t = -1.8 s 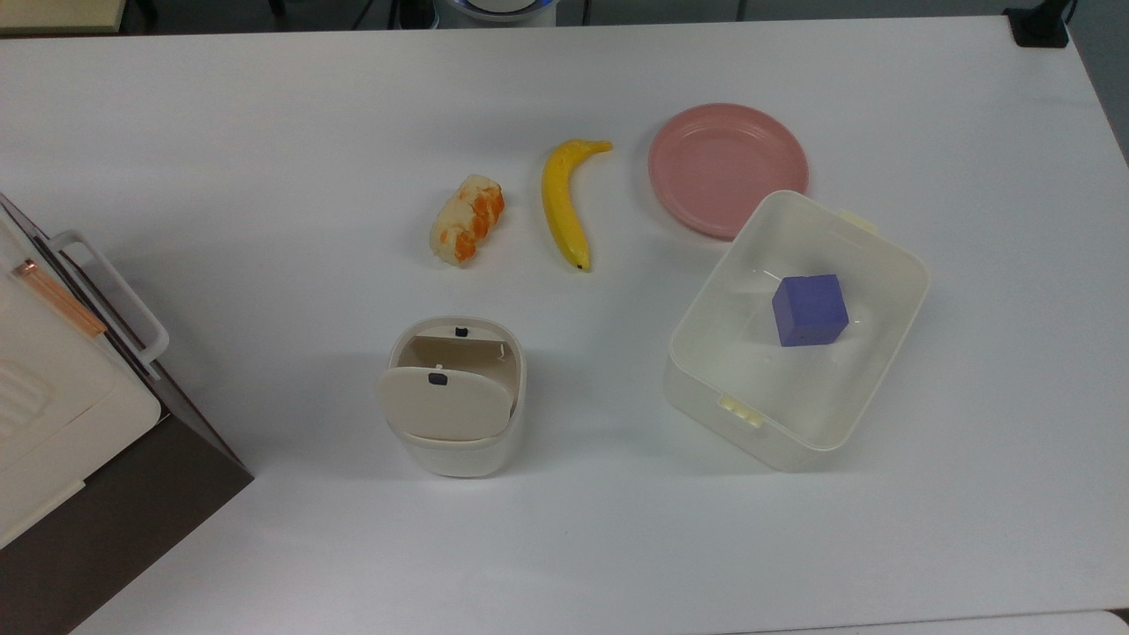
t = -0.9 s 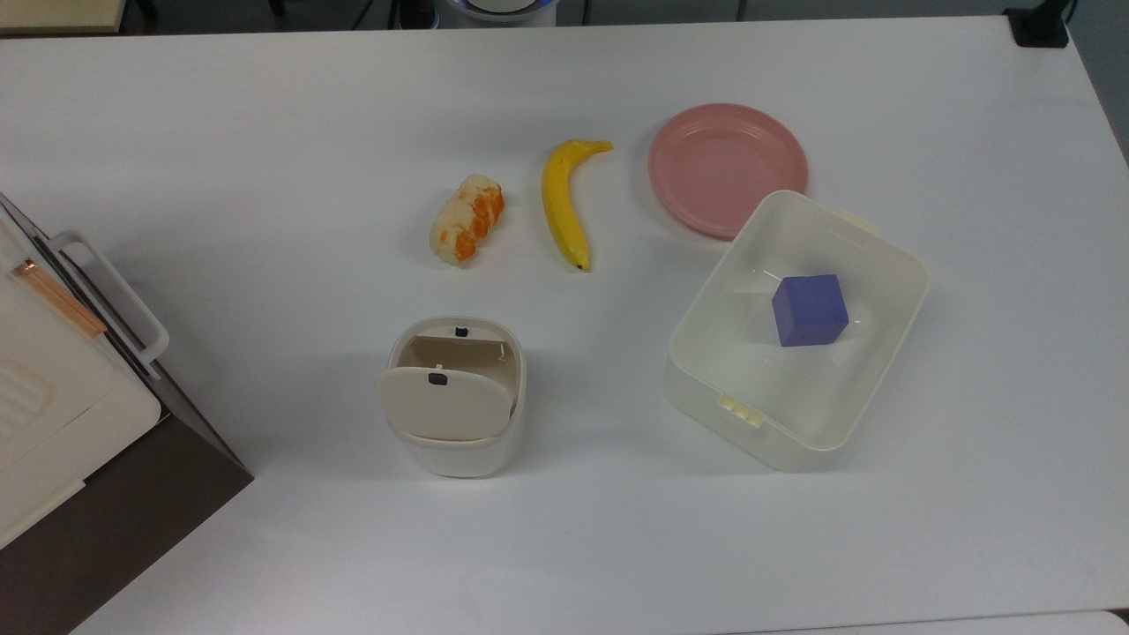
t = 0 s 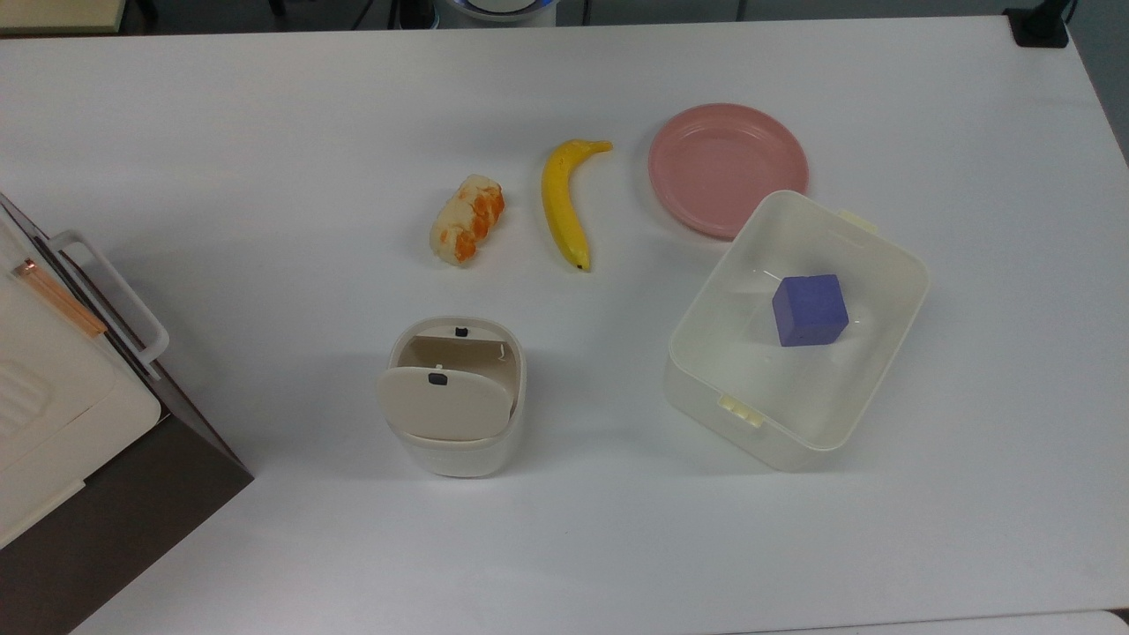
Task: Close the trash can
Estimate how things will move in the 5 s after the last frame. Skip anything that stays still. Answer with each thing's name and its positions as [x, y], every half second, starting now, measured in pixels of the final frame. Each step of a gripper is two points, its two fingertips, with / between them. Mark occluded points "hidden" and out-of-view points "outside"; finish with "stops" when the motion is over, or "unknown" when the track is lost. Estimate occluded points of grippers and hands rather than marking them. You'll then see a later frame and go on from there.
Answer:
small white trash can: [455, 397] [455, 397] [455, 397] [455, 397] [455, 397] [455, 397] [455, 397] [455, 397] [454, 397] [435, 408] [415, 413]
gripper: outside/[424, 12] outside/[424, 12] outside/[424, 11] [322, 11]/[422, 23] [340, 15]/[409, 33] [417, 134]/[418, 134] [423, 275]/[423, 275] [405, 373]/[405, 373] [413, 410]/[413, 410] [442, 428]/[443, 428] [430, 424]/[430, 425]

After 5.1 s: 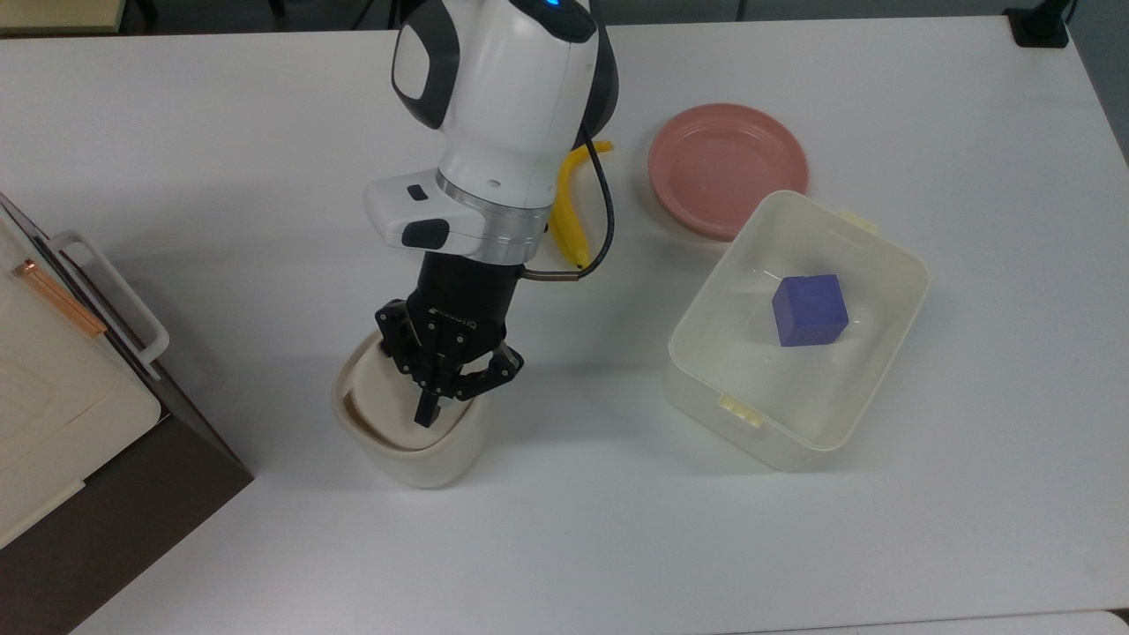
gripper: [426, 423]/[426, 423] [371, 400]/[371, 400] [357, 383]/[358, 383] [360, 377]/[360, 378] [370, 372]/[370, 372] [380, 360]/[381, 361] [377, 358]/[377, 358] [355, 267]/[355, 268] [384, 51]/[384, 51] outside outside

